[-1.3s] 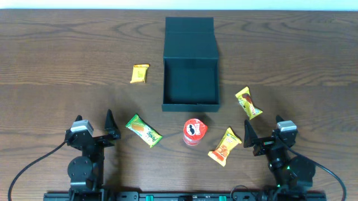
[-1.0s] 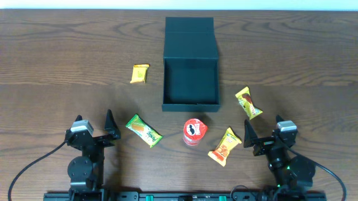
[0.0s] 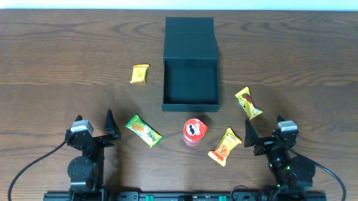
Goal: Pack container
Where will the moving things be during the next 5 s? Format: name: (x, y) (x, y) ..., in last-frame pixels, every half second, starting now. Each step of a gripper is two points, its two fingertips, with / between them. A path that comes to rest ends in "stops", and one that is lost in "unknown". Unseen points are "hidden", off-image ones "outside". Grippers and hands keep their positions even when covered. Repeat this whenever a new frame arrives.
left gripper: (79, 116)/(109, 109) (83, 112)/(116, 107) (88, 108)/(122, 105) (92, 104)/(129, 103) (99, 109)/(133, 109) (111, 115)/(143, 119) (110, 113)/(143, 117) (110, 109)/(142, 113) (104, 103)/(138, 106) (100, 102)/(135, 105) (99, 103)/(135, 105)
right gripper: (247, 119)/(279, 116) (246, 118)/(280, 115) (245, 116)/(280, 114) (244, 114)/(281, 114) (246, 112)/(279, 108) (243, 100)/(272, 95) (237, 106)/(261, 98) (241, 106)/(254, 101) (244, 87)/(255, 86) (241, 94)/(253, 91) (239, 105)/(252, 101)

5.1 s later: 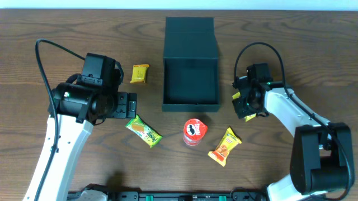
yellow snack packet with brown picture: (244, 106) (245, 108) (246, 110) (236, 99) (209, 69) (204, 69) (205, 75) (206, 82) stops
left gripper: (99, 103)/(135, 106) (96, 104)/(132, 106) (93, 104)/(129, 106) (88, 103)/(125, 104) (80, 100)/(119, 96) (77, 103)/(116, 99) (75, 108)/(115, 104) (74, 113)/(114, 109) (72, 109)/(112, 105) (71, 107)/(110, 102) (70, 106)/(109, 101)
right gripper: (239, 107)/(251, 103) (240, 108)/(252, 105) (241, 109)/(252, 107) (232, 100)/(243, 99) (208, 75)/(220, 74) (203, 74)/(214, 73) (202, 78)/(213, 77) (201, 82)/(212, 81) (224, 99)/(247, 97) (229, 121)/(257, 125) (215, 140)/(238, 154)

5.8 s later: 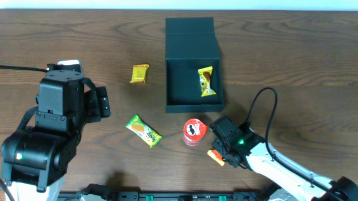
yellow snack packet with brown picture: (206, 82) (206, 82) (206, 82) (207, 82) (208, 82) (211, 81) (214, 80) stops
yellow and orange snack packet: (224, 147) (219, 119) (213, 91) (207, 75) (200, 79) stops
left gripper: (70, 106)/(109, 101) (70, 105)/(109, 99) (70, 103)/(110, 98) (71, 102)/(110, 96) (71, 101)/(110, 95) (72, 99)/(111, 94) (73, 99)/(112, 93) (73, 99)/(112, 93) (73, 99)/(112, 93) (73, 99)/(112, 93) (88, 87)/(125, 85)
right gripper: (218, 142)/(230, 152) (212, 117)/(225, 122) (207, 92)/(219, 92) (201, 78)/(213, 75) (195, 81)/(207, 79) (192, 82)/(206, 79) (192, 75)/(210, 73) (191, 71)/(208, 68) (189, 77)/(205, 74) (190, 78)/(206, 73) (193, 73)/(213, 68)

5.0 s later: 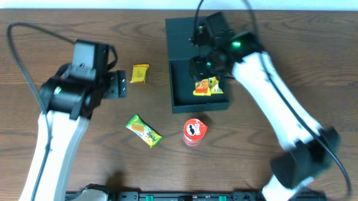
left gripper: (88, 87)/(125, 85) (117, 64)/(147, 66) (125, 68)/(151, 69) (126, 71)/(151, 72) (127, 73)/(151, 73) (129, 73)/(149, 74) (131, 74)/(148, 74) (132, 73)/(146, 74) (135, 73)/(148, 74) (136, 74)/(149, 76) (140, 70)/(153, 73)
right gripper: (193, 73)/(213, 68) (219, 83)/(245, 77) (259, 67)/(288, 68) (258, 76)/(288, 77) (254, 96)/(286, 95) (261, 121)/(296, 119) (242, 173)/(276, 163) (234, 176)/(264, 163) (235, 165)/(264, 152) stops

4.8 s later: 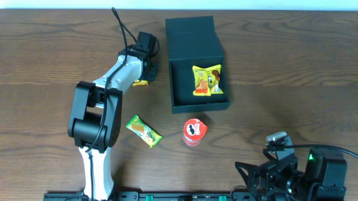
small yellow snack packet: (142, 77) hidden (175, 77) hidden hidden hidden hidden hidden hidden hidden hidden
left gripper: (136, 75)/(149, 77) (148, 66)/(160, 71) (169, 73)/(180, 81) (173, 81)/(183, 88) (176, 88)/(187, 95) (177, 90)/(188, 96) (178, 90)/(188, 96) (177, 89)/(188, 94) (176, 88)/(187, 94) (175, 87)/(186, 93) (174, 85)/(185, 91)
right gripper: (235, 163)/(264, 150) (235, 162)/(265, 150) (235, 162)/(265, 150) (236, 160)/(265, 148) (236, 158)/(265, 146) (236, 156)/(265, 146) (237, 155)/(265, 146) (238, 153)/(267, 145) (239, 151)/(270, 145) stops

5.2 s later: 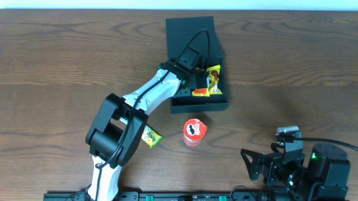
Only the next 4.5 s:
left gripper: (174, 83)/(185, 90) (174, 78)/(184, 88) (170, 68)/(182, 83) (134, 85)/(155, 105) (116, 105)/(140, 127) (121, 116)/(145, 136) (127, 131)/(147, 131) (133, 142)/(149, 123) (134, 140)/(148, 123) (134, 137)/(146, 123)
right gripper: (241, 150)/(272, 144) (241, 150)/(272, 144) (247, 134)/(282, 127) (248, 112)/(284, 108) (241, 108)/(277, 105) (234, 114)/(269, 110) (231, 118)/(266, 112) (230, 120)/(265, 114) stops

